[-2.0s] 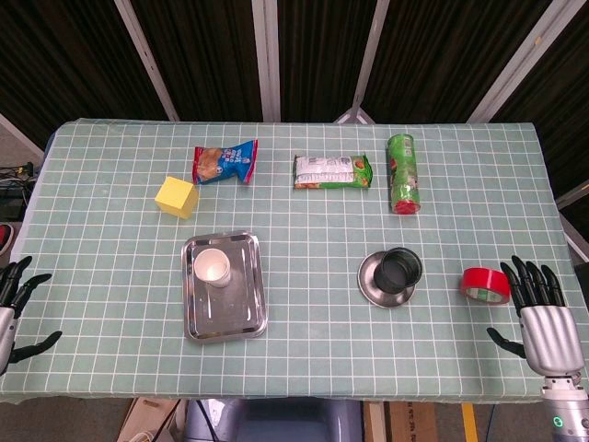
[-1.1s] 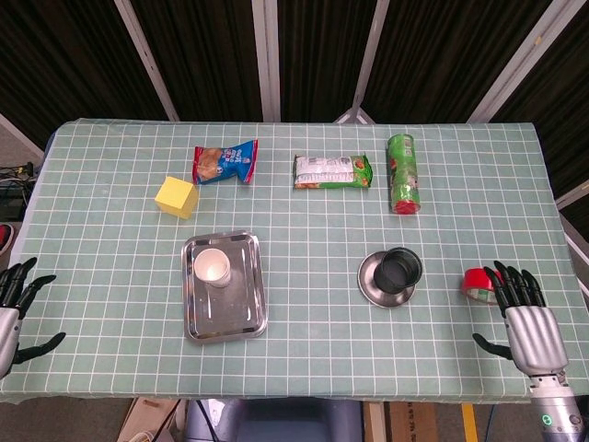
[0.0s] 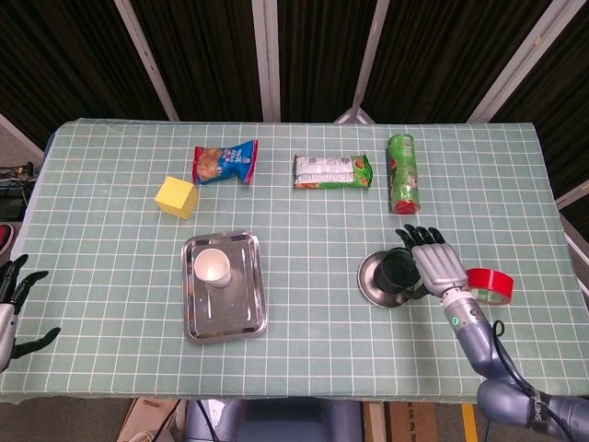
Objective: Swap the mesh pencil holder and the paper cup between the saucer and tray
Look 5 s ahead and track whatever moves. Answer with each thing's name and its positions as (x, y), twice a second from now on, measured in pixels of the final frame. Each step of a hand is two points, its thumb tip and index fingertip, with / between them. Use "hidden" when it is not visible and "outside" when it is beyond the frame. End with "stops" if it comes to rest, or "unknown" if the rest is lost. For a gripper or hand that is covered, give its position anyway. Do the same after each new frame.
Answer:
black mesh pencil holder: (398, 271) (386, 266) (355, 251) (326, 246) stops
white paper cup: (213, 268) (213, 268) (213, 268) (213, 268) (213, 268) (213, 268) (213, 268) (213, 268) (213, 269) (217, 270) (242, 271)
left robot hand: (60, 329)/(48, 273) (59, 327)/(46, 271) (55, 325)/(42, 269) (57, 324)/(43, 268) (55, 323)/(42, 267) (90, 314)/(89, 256) (163, 294)/(182, 238) (202, 295)/(226, 239) (214, 290)/(234, 247) (223, 284)/(235, 255) (247, 286)/(261, 260)
right robot hand: (405, 295)/(396, 230) (390, 291)/(385, 240) (364, 271)/(354, 223) (334, 265)/(323, 219) (337, 272)/(319, 214) (438, 300)/(438, 231) (492, 346)/(507, 279) (499, 346)/(517, 278) (499, 345)/(518, 277) (500, 343)/(520, 276) (503, 341)/(526, 274)

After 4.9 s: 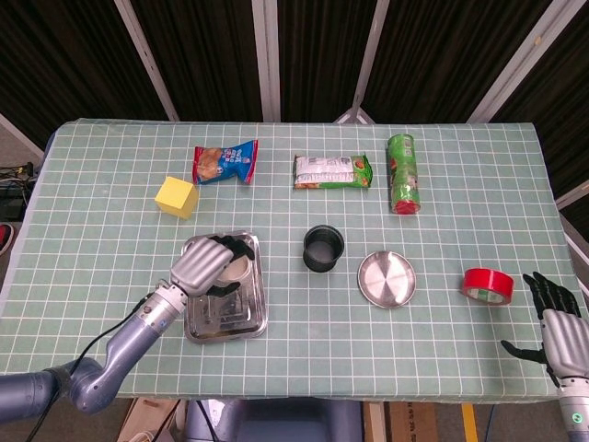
black mesh pencil holder: (323, 249) (323, 249) (323, 249) (323, 249) (323, 249) (323, 250) (323, 253) (318, 247) (273, 248) (223, 269) (212, 282)
white paper cup: (234, 268) (296, 287) (310, 294) (316, 296) stops
left robot hand: (239, 284)/(253, 257) (300, 304)/(316, 279) (313, 321)/(338, 286) (327, 331)/(358, 287) (327, 275)/(352, 234) (323, 266)/(346, 224) (320, 269)/(344, 234) (313, 265)/(338, 233) (267, 266)/(295, 232) (215, 286)/(243, 250) (204, 300)/(237, 260)
right robot hand: (502, 342)/(524, 274) (511, 340)/(537, 274) (514, 340)/(542, 274) (517, 341)/(548, 274) (524, 339)/(556, 274) (529, 337)/(563, 274) (530, 336)/(565, 274) (529, 336)/(565, 273) (526, 338)/(560, 274) stops

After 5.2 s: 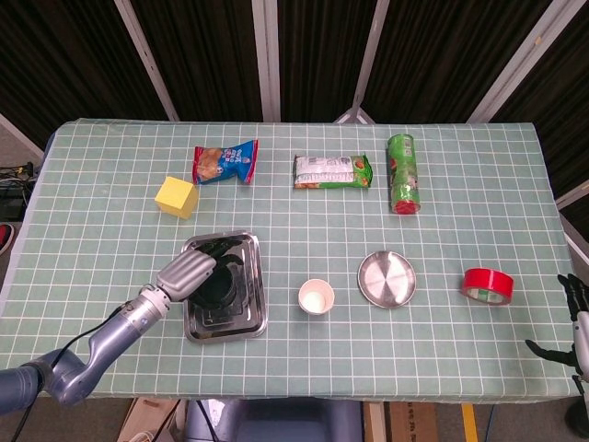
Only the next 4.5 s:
white paper cup: (316, 296) (316, 296) (316, 296) (316, 297) (317, 300) (328, 291) (361, 271) (392, 266) (396, 267) (397, 267)
left robot hand: (206, 304)/(243, 262) (182, 305)/(201, 254) (107, 320)/(105, 266) (102, 316)/(99, 263) (100, 313)/(96, 262) (100, 313)/(95, 263) (97, 311)/(91, 262) (94, 309)/(87, 260) (89, 309)/(82, 260) (87, 323)/(81, 272)
right robot hand: (526, 341)/(558, 275) (493, 337)/(510, 270) (392, 331)/(371, 266) (328, 333)/(300, 276) (312, 325)/(288, 279) (320, 310)/(306, 273) (352, 290)/(342, 254) (381, 286)/(368, 246) (407, 284)/(395, 226) (468, 314)/(469, 247)

